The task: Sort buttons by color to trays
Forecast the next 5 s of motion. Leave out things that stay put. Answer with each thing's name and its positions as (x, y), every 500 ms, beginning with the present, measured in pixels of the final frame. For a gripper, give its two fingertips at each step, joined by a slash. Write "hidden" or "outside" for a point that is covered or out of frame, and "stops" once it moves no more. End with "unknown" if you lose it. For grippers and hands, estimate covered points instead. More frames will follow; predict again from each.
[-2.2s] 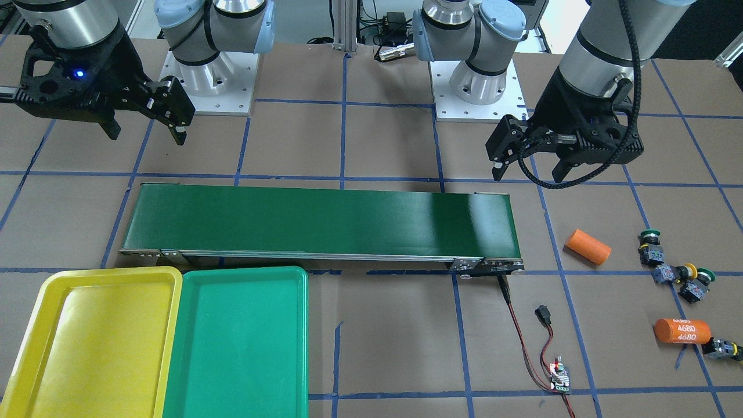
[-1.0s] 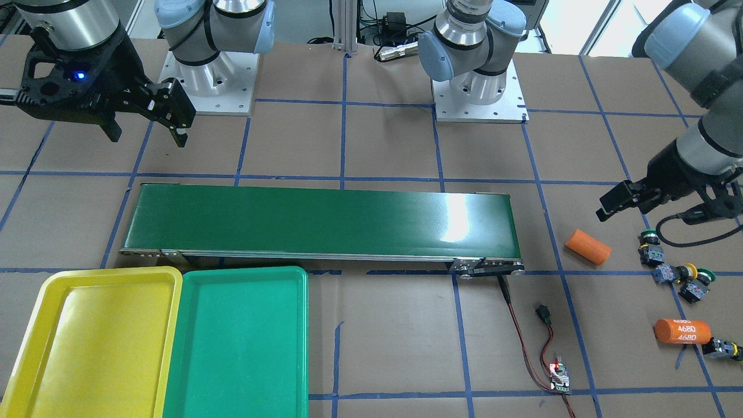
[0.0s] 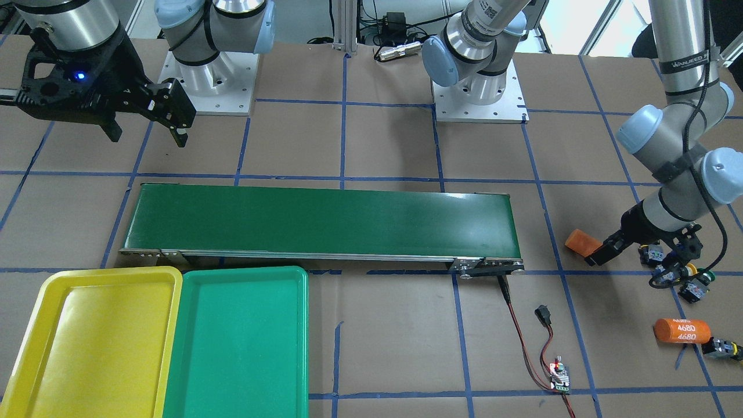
plain orange cylinder: (587, 246) (587, 245) (561, 239) (521, 230) (482, 221) (463, 220) (458, 225) (449, 225) (441, 224) (432, 223) (423, 222)
robot's left gripper: (611, 242)/(589, 262) (599, 246)/(582, 260) (589, 238)/(576, 250) (520, 221)/(510, 238) (478, 213)/(473, 233) (479, 210)/(472, 234) (538, 213)/(522, 245) (647, 228)/(616, 242) (690, 261)/(648, 252) (709, 298)/(665, 272) (703, 330)/(665, 296)

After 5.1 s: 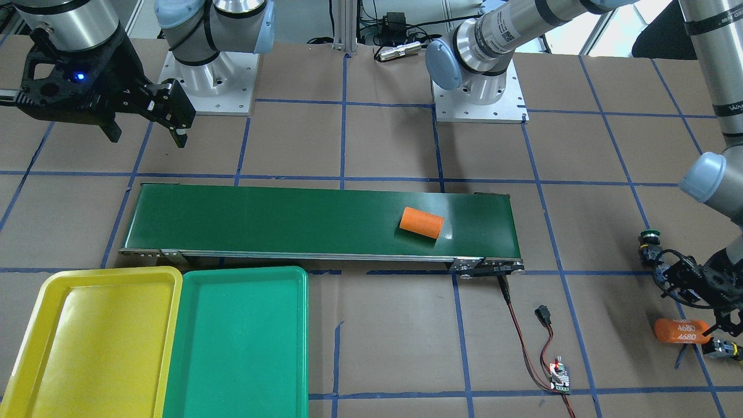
plain orange cylinder: (421, 222) (414, 220) (407, 219) (401, 219) (392, 219) (384, 219) (375, 218) (366, 218) (357, 218) (349, 218) (341, 218)
orange cylinder marked 4680: (681, 331) (681, 331) (680, 331) (679, 332) (619, 292) (559, 252) (498, 211) (477, 214) (458, 217) (451, 217) (443, 217)
robot's left gripper: (703, 333)/(665, 298) (710, 348)/(672, 311) (694, 352)/(665, 321) (677, 337)/(657, 315) (609, 297)/(591, 274) (529, 245)/(516, 224) (478, 219)/(468, 200) (463, 224)/(455, 205) (499, 235)/(476, 203) (608, 237)/(565, 208) (629, 237)/(587, 221)

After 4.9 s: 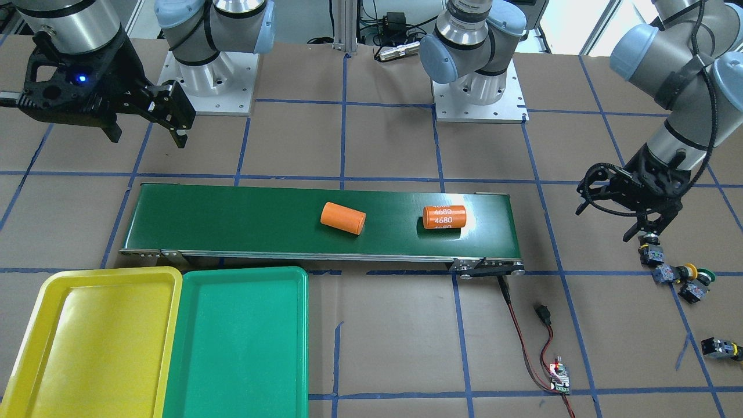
plain orange cylinder: (342, 218) (333, 218) (323, 217) (315, 217) (307, 217) (299, 217) (292, 216) (285, 215) (278, 215) (271, 215) (265, 214)
orange cylinder marked 4680: (445, 217) (435, 217) (425, 217) (418, 218) (410, 219) (403, 219) (396, 219) (389, 218) (381, 218) (374, 218) (368, 218)
green push button: (651, 247) (651, 247) (651, 247) (645, 248) (640, 249) (614, 247) (549, 238) (484, 229) (449, 223) (438, 222) (432, 222)
robot's left gripper: (626, 237)/(584, 219) (644, 241)/(605, 236) (669, 249)/(632, 249) (665, 253)/(630, 253) (651, 257)/(632, 256) (622, 255)/(602, 250) (561, 249)/(541, 239) (487, 241)/(471, 227) (449, 236)/(438, 221) (439, 233)/(424, 213) (464, 246)/(436, 215)
robot's right gripper: (180, 144)/(119, 139) (180, 144)/(119, 139) (180, 144)/(119, 140) (180, 145)/(119, 140) (180, 145)/(119, 140) (180, 145)/(119, 140) (183, 145)/(122, 142) (187, 164)/(128, 166) (191, 176)/(137, 181) (200, 183)/(151, 199) (209, 192)/(164, 211)

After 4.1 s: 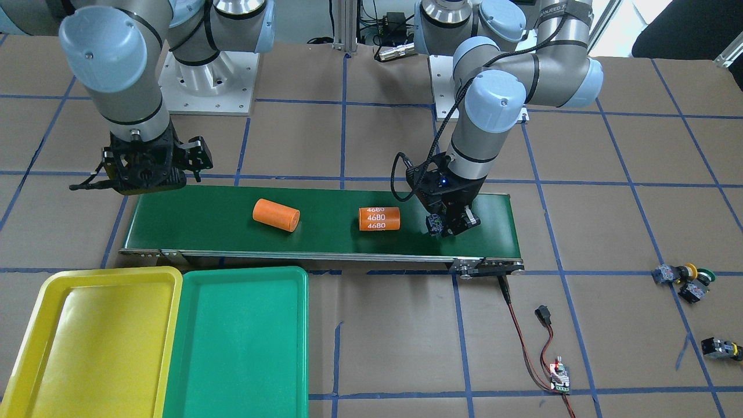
plain orange cylinder: (276, 215) (270, 214) (263, 214) (257, 214) (248, 214) (239, 214) (231, 214) (224, 214) (217, 213) (210, 213) (203, 213)
orange cylinder marked 4680: (380, 218) (373, 218) (367, 218) (360, 218) (351, 218) (342, 217) (334, 217) (326, 217) (319, 217) (311, 217) (304, 217)
green push button: (442, 222) (437, 222) (431, 222) (425, 222) (416, 221) (407, 221) (399, 220) (392, 220) (385, 219) (378, 219) (371, 219)
robot's left gripper: (445, 234)/(434, 219) (439, 236)/(421, 213) (476, 250)/(447, 219) (568, 263)/(539, 228) (617, 248)/(588, 215) (650, 232)/(620, 201) (664, 232)/(634, 202) (662, 237)/(633, 206) (656, 248)/(627, 216) stops
robot's right gripper: (194, 178)/(141, 186) (201, 185)/(153, 201) (214, 194)/(170, 215) (218, 196)/(186, 227) (212, 192)/(198, 228) stops

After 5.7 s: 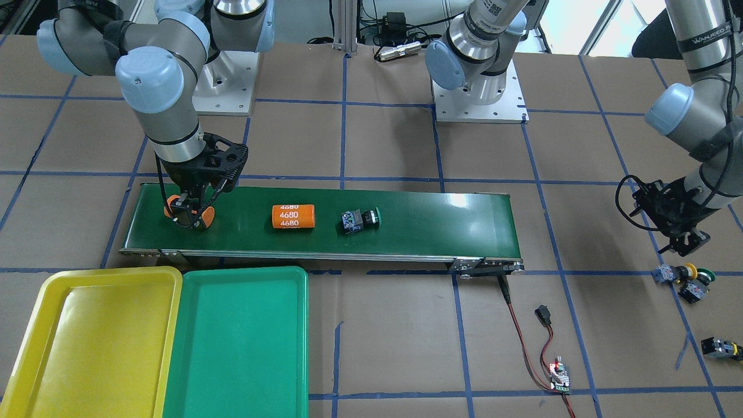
plain orange cylinder: (189, 211) (178, 211) (166, 210) (158, 210) (151, 210) (145, 209) (141, 209) (118, 216) (104, 216) (96, 211) (92, 208)
orange cylinder marked 4680: (293, 216) (283, 216) (273, 216) (266, 215) (258, 215) (250, 215) (246, 215) (236, 215) (226, 214) (217, 214) (208, 213)
green push button: (360, 219) (350, 219) (341, 218) (333, 218) (326, 218) (319, 218) (315, 217) (303, 217) (293, 217) (285, 217) (277, 219)
yellow push button: (674, 274) (674, 274) (674, 274) (674, 274) (665, 266) (650, 256) (588, 241) (511, 228) (474, 224) (464, 226) (454, 227)
robot's left gripper: (663, 253)/(638, 219) (676, 274)/(653, 240) (678, 289)/(655, 254) (668, 292)/(648, 261) (661, 284)/(652, 269) (627, 264)/(618, 248) (528, 241)/(521, 225) (481, 232)/(474, 216) (474, 240)/(458, 210) (564, 258)/(530, 224) (653, 270)/(610, 244)
robot's right gripper: (217, 191)/(201, 227) (217, 191)/(201, 227) (218, 191)/(201, 227) (218, 191)/(201, 227) (218, 192)/(202, 228) (223, 197)/(208, 233) (226, 198)/(213, 234) (235, 195)/(223, 231) (237, 195)/(225, 231) (237, 195)/(225, 231) (243, 197)/(233, 233)

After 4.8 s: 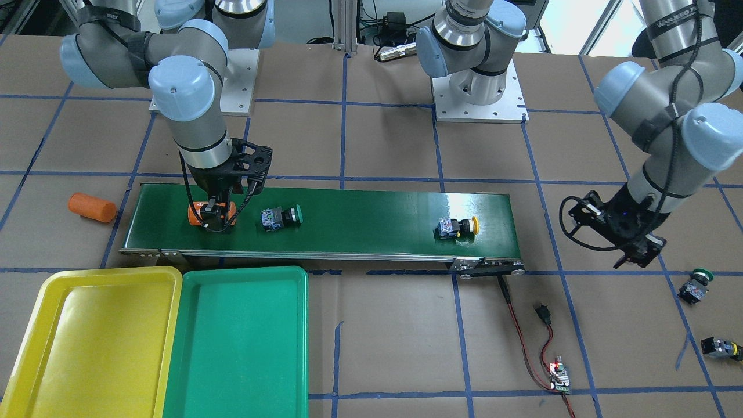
orange cylinder marked 4680: (211, 214) (203, 213) (194, 213) (186, 212) (176, 212) (167, 212) (159, 212) (151, 211) (139, 211) (126, 211) (105, 226)
green push button: (280, 217) (273, 222) (267, 226) (260, 231) (236, 271) (221, 299) (224, 302) (228, 306) stops
yellow push button: (457, 228) (449, 227) (441, 227) (433, 226) (425, 226) (416, 226) (408, 226) (400, 226) (391, 226) (382, 226) (374, 225)
green push button: (697, 286) (697, 286) (697, 286) (697, 286) (699, 285) (686, 278) (640, 260) (595, 242) (541, 235) (486, 228) (450, 224)
robot's left gripper: (614, 264)/(574, 235) (698, 280)/(653, 258) (721, 306)/(676, 287) (716, 303)/(674, 289) (720, 297)/(680, 285) (710, 290)/(689, 284) (704, 278)/(682, 270) (587, 247)/(567, 230) (482, 225)/(469, 208) (469, 228)/(454, 206) (577, 242)/(538, 213)
robot's right gripper: (238, 195)/(226, 231) (255, 198)/(248, 234) (259, 206)/(255, 237) (254, 225)/(253, 240) (241, 252)/(239, 269) (221, 282)/(215, 309) (220, 254)/(210, 294) (240, 212)/(233, 248) (249, 195)/(246, 232) (238, 186)/(234, 223) (233, 186)/(225, 224)

